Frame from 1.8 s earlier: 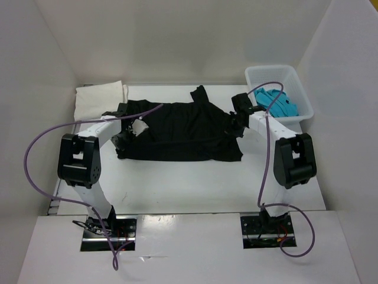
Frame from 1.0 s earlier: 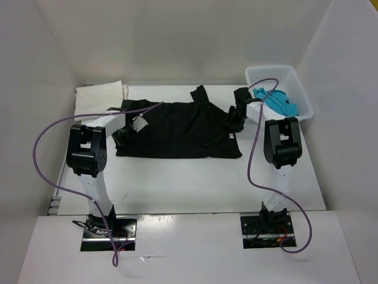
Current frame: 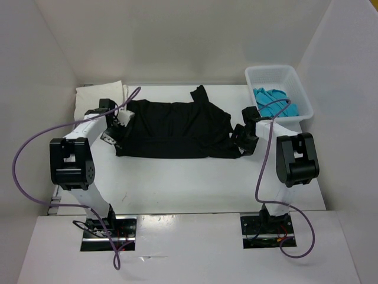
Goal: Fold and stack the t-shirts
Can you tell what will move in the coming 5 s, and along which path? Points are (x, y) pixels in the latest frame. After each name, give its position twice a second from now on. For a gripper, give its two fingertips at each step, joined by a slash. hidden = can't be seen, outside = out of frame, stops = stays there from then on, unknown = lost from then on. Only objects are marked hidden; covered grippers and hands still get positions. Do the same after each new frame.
black t-shirt: (178, 128) (178, 128) (178, 128) (178, 133) (175, 147) (171, 155) stops
robot's left gripper: (113, 144)/(124, 149) (112, 153)/(123, 157) (117, 154)/(122, 156) (116, 157)/(116, 157) (107, 177)/(107, 177) (94, 183)/(101, 188) (104, 125)/(116, 138) (192, 163)/(190, 179) (202, 165)/(199, 182) (201, 160)/(199, 177) (201, 163)/(199, 182)
robot's right gripper: (230, 148)/(242, 154) (230, 148)/(242, 155) (236, 155)/(240, 157) (237, 162)/(237, 162) (240, 172)/(240, 172) (242, 169)/(251, 176) (231, 169)/(231, 169) (230, 170)/(230, 170) (241, 164)/(241, 164) stops

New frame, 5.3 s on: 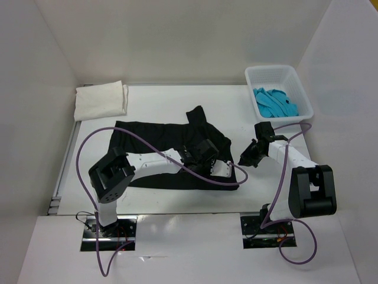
robot's left gripper: (204, 159)/(202, 178) (204, 158)/(203, 177) (204, 160)/(202, 178) (208, 159)/(205, 177) (203, 162)/(201, 180) (202, 156)/(200, 174) (204, 155)/(202, 173) (193, 142)/(195, 159) (186, 133)/(191, 149) (187, 139)/(193, 154) (196, 150)/(198, 160)
robot's right gripper: (239, 164)/(239, 164) (239, 163)/(239, 163) (239, 164)/(239, 164) (239, 164)/(239, 164) (239, 164)/(239, 164) (239, 164)/(239, 164) (236, 164)/(238, 165) (236, 164)/(238, 166) (235, 164)/(237, 166) (229, 156)/(231, 157) (226, 152)/(230, 154)

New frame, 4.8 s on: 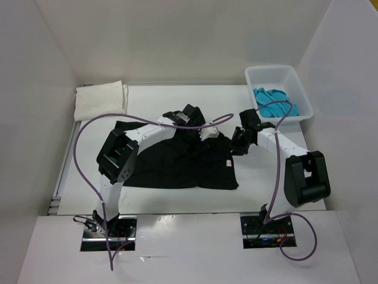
robot's left gripper: (194, 146)/(198, 160) (195, 156)/(197, 162) (191, 155)/(194, 162) (188, 152)/(192, 159) (187, 152)/(191, 159) (188, 147)/(193, 153) (197, 154)/(201, 162) (196, 153)/(200, 158) (195, 151)/(199, 155) (198, 154)/(201, 158) (199, 155)/(201, 158)
robot's right gripper: (227, 151)/(230, 153) (226, 153)/(228, 154) (225, 154)/(227, 155) (217, 149)/(224, 153) (219, 148)/(220, 149) (223, 157)/(223, 157) (222, 166)/(222, 166) stops

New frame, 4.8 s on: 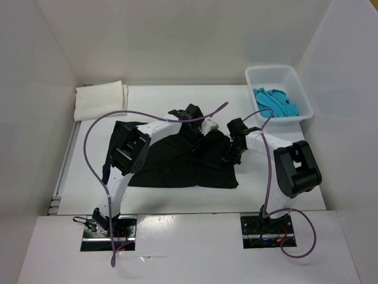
robot's right gripper: (222, 167)/(222, 167) (222, 167)/(222, 167) (221, 163)/(221, 163) (220, 161)/(220, 161) (220, 161)/(220, 161) (219, 157)/(219, 157) (218, 152)/(218, 152) (219, 159)/(219, 159) stops

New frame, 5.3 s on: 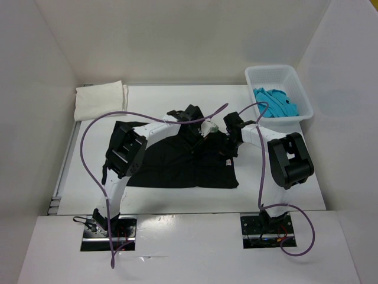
black t-shirt: (171, 154) (171, 154) (171, 154) (171, 154) (171, 154) (171, 154) (170, 154) (167, 155) (164, 164) stops
robot's left gripper: (199, 158)/(199, 158) (196, 155)/(196, 155) (189, 154)/(190, 155) (187, 153)/(188, 154) (166, 135)/(173, 140) (99, 159)/(112, 163) (97, 175)/(107, 180) (100, 183)/(100, 183) (87, 190)/(95, 195) (76, 136)/(93, 143) (99, 134)/(113, 135)
robot's right gripper: (220, 160)/(220, 160) (220, 159)/(220, 159) (216, 149)/(216, 149) (217, 146)/(217, 146) (217, 136)/(234, 143) (225, 173)/(241, 184) (231, 181)/(233, 182) (234, 176)/(234, 176) (226, 176)/(242, 190) (188, 108)/(206, 112) (182, 110)/(199, 111)

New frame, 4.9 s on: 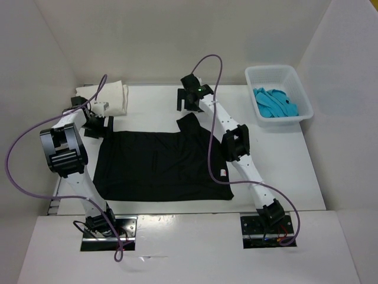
black t-shirt: (164, 164) (164, 164) (163, 167) (163, 172) (162, 176) (162, 176) (161, 172) (161, 174) stops
robot's left gripper: (100, 137)/(114, 138) (100, 128)/(115, 130) (110, 132)/(110, 132) (103, 129)/(103, 129) (105, 161)/(105, 161) (102, 158)/(102, 158) (102, 131)/(102, 131) (103, 148)/(103, 148) (101, 162)/(101, 162) (100, 164)/(100, 164) (98, 165)/(98, 165)
robot's right gripper: (182, 111)/(198, 112) (185, 115)/(195, 115) (193, 119)/(193, 119) (202, 137)/(202, 137) (205, 164)/(205, 164) (201, 174)/(201, 174) (198, 147)/(198, 147) (204, 159)/(204, 159) (200, 169)/(200, 169) (200, 175)/(203, 176) (195, 161)/(195, 161)

